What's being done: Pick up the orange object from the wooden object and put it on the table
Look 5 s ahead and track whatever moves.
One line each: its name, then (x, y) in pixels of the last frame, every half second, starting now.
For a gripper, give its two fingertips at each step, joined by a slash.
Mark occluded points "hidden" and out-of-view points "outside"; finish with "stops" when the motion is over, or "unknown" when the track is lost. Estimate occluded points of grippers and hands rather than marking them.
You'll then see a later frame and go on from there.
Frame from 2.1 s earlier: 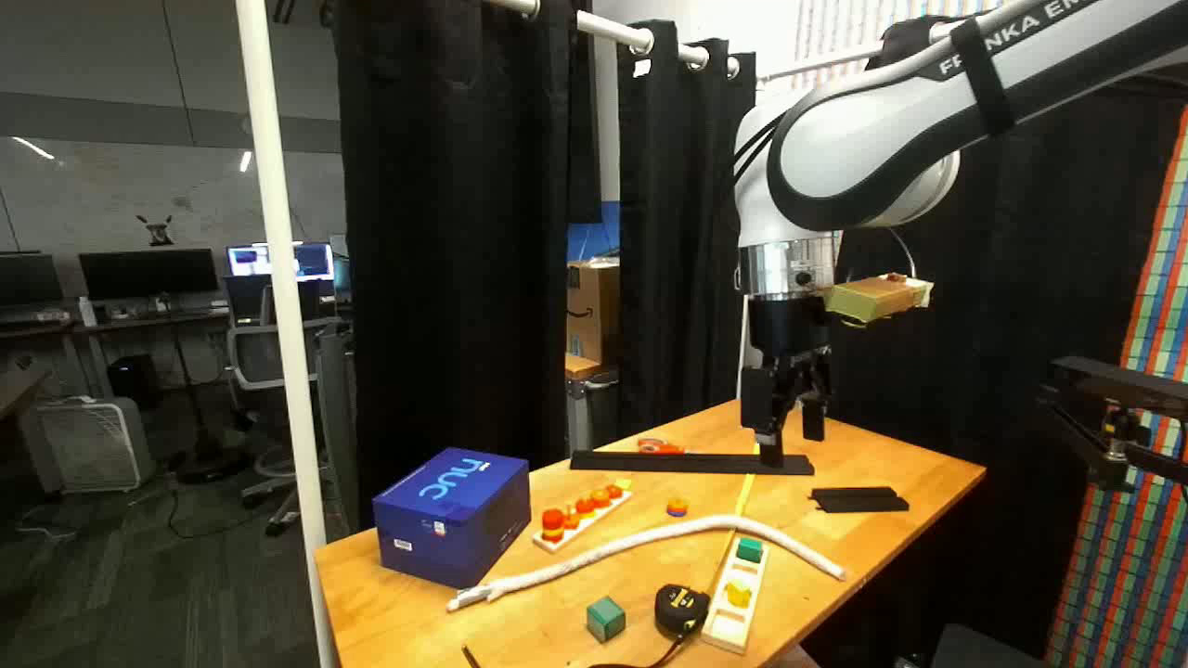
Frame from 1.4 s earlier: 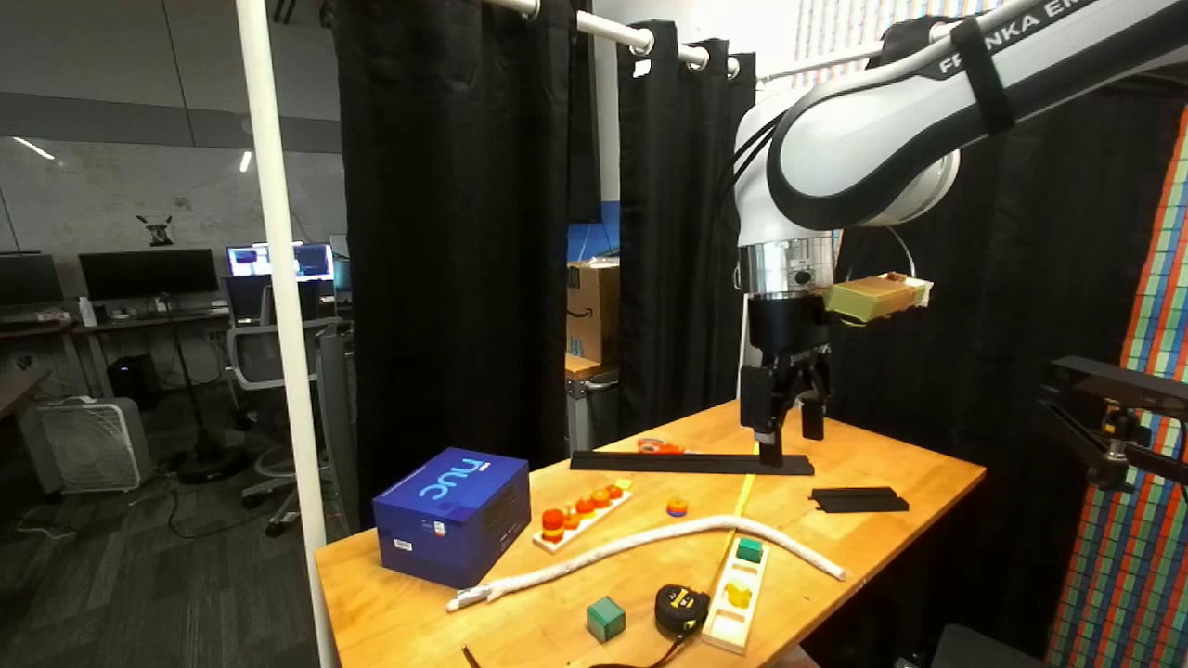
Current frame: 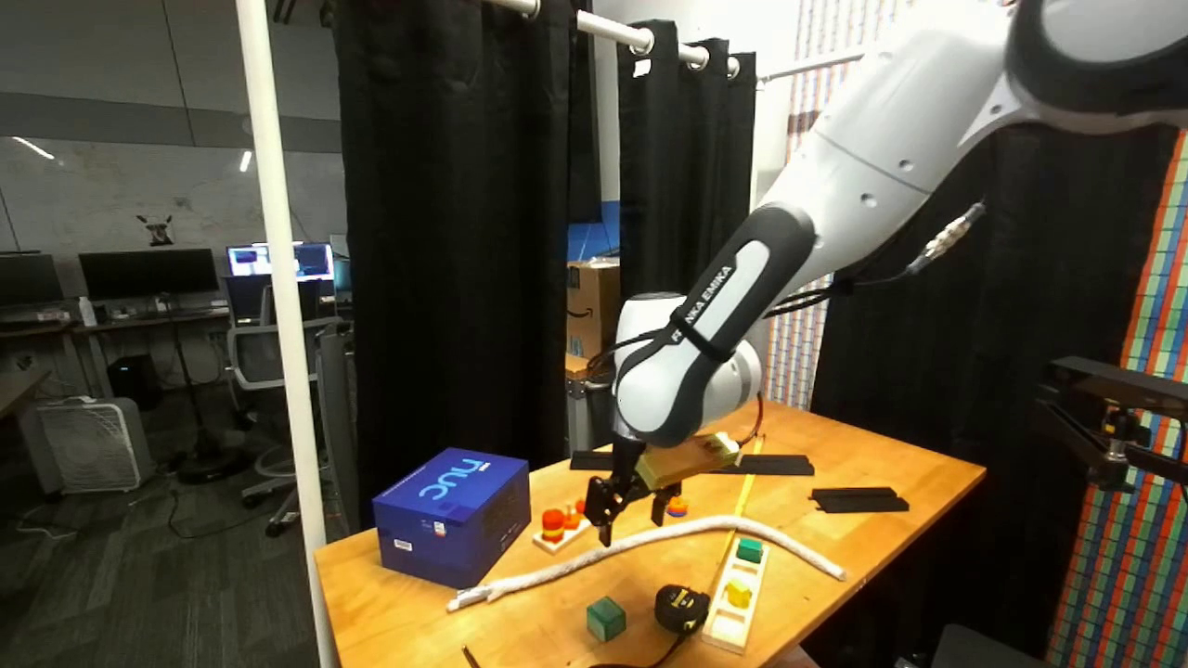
gripper: (656, 523)/(608, 543) (594, 518)/(546, 532) (566, 513)/(519, 528) (568, 502)/(521, 517) (576, 507)/(530, 522) (579, 509)/(533, 524) (579, 507)/(532, 522) (576, 510)/(535, 523) (566, 519)/(545, 525) (566, 519)/(545, 525) (557, 514)/(536, 521)

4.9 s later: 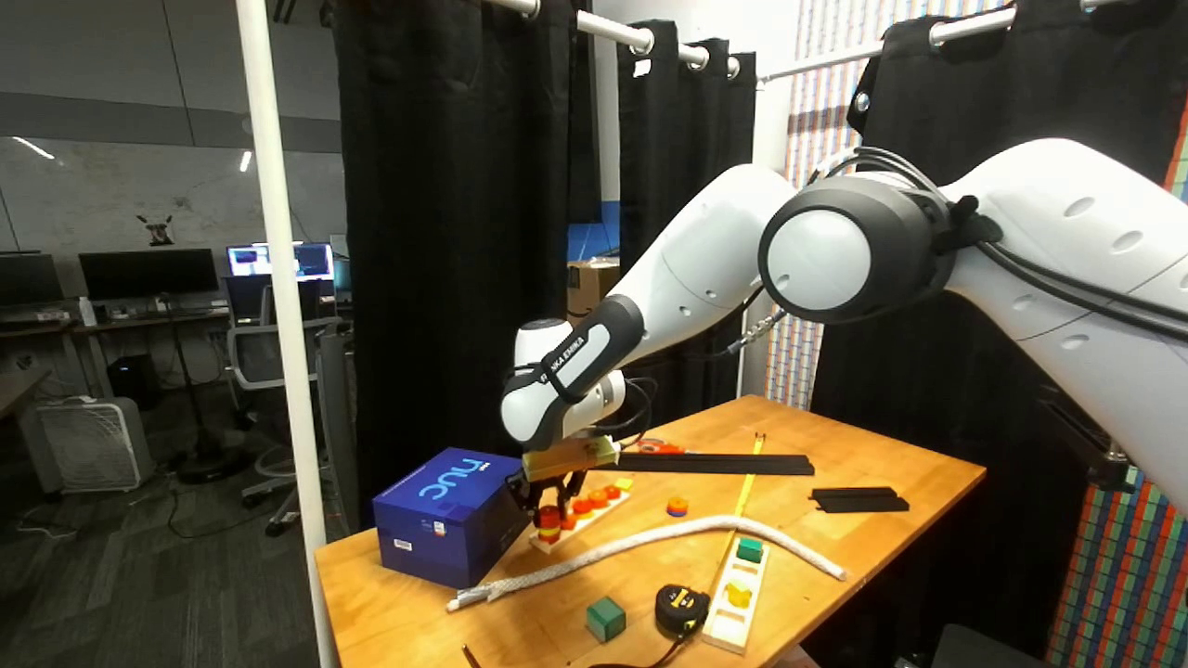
orange ring: (548, 518) (558, 499) (569, 481) (588, 467) (639, 472) (679, 479) (702, 481) (738, 472) (771, 481) (782, 494) (785, 501)
gripper: (560, 516)/(538, 522) (547, 504)/(525, 510) (555, 467)/(533, 473) (601, 469)/(580, 476) (651, 475)/(630, 481) (686, 483)/(668, 487) (708, 486)/(691, 490) (744, 475)/(728, 480) (780, 484)/(765, 488) (787, 499)/(772, 504) (791, 504)/(776, 508)

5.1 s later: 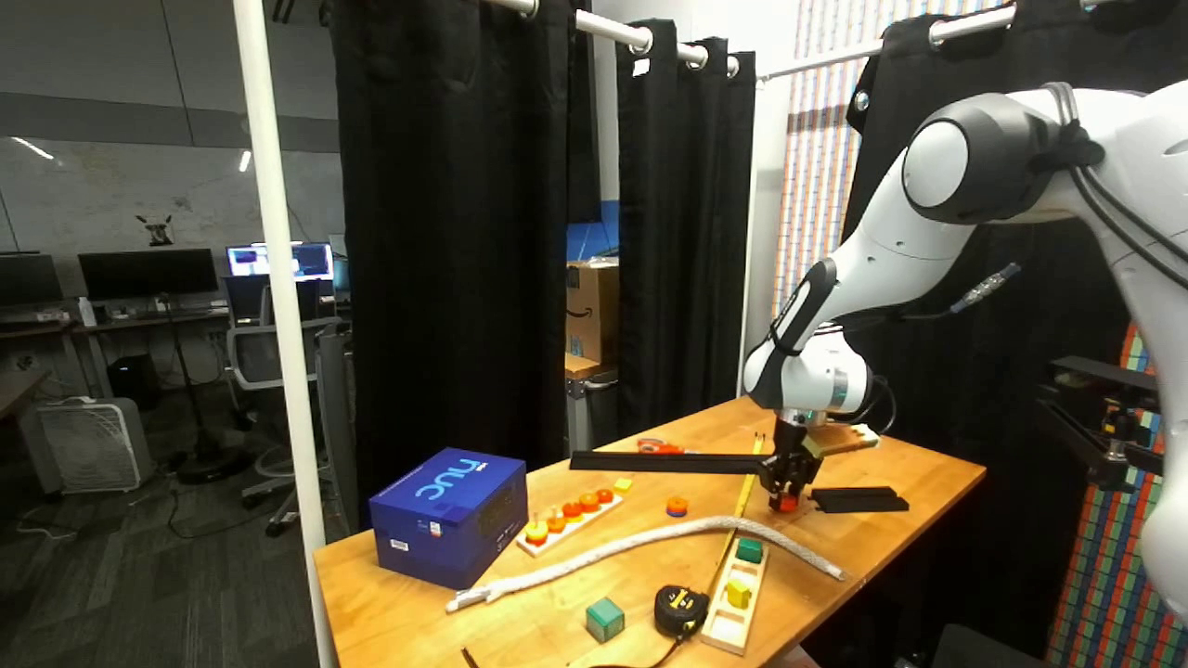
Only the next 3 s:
gripper: (792, 504)/(776, 509) (798, 504)/(774, 510) (785, 491)/(752, 501) (747, 465)/(715, 481) (766, 439)/(735, 457) (817, 393)/(798, 416) (825, 384)/(799, 408)

